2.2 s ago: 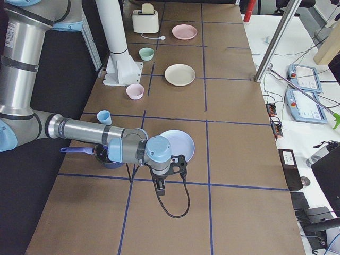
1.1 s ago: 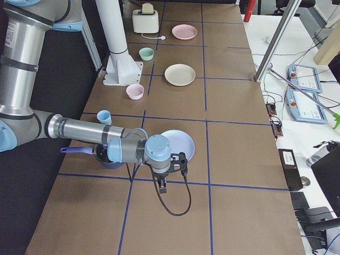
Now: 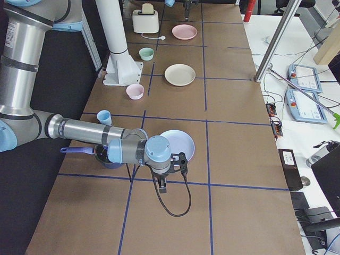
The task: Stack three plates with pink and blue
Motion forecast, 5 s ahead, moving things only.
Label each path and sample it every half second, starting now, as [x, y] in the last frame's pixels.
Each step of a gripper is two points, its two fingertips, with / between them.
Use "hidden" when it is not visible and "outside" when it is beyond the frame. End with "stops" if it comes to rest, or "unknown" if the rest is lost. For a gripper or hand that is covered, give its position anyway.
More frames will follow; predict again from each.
pink plate: [184, 32] [184, 32] [184, 32] [186, 33] [188, 36] [187, 51] [185, 66] [183, 70] [181, 73] stops
right gripper: [186, 22]/[186, 19] [186, 28]/[186, 25] [185, 29]/[185, 26] [186, 28]/[186, 26] [187, 29]/[187, 26] [185, 44]/[185, 42] [183, 58]/[183, 55] [181, 60]/[181, 57] [180, 62]/[180, 59] outside outside

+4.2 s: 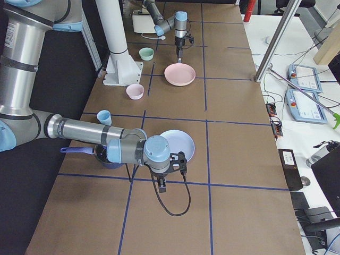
blue plate: [175, 147] [175, 147] [175, 147] [175, 147] [175, 147] [175, 147] [175, 147] [175, 147] [178, 139] [181, 130] [183, 121]
left gripper: [163, 192]/[163, 190] [165, 190]/[164, 187] [167, 187]/[166, 184] [168, 184]/[168, 181] [169, 180]/[169, 176] [170, 176]/[170, 171] [171, 176]/[171, 170] [172, 176]/[172, 168] [175, 165]/[175, 158] [178, 154]/[178, 149] [181, 143]/[181, 139]

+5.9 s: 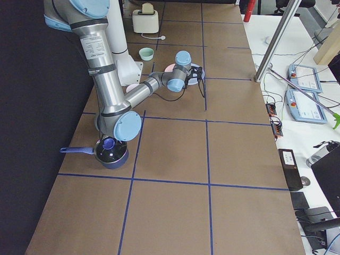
blue plate: [189, 74] [185, 74] [181, 73] stops
left gripper: [185, 88]/[186, 85] [182, 87]/[182, 83] [178, 85]/[179, 82] [186, 101]/[186, 99] [198, 122]/[196, 122] [210, 144]/[206, 145] [184, 180]/[182, 179] [175, 189]/[174, 187] [171, 192]/[170, 189] [166, 194]/[166, 192] [165, 195]/[165, 192]

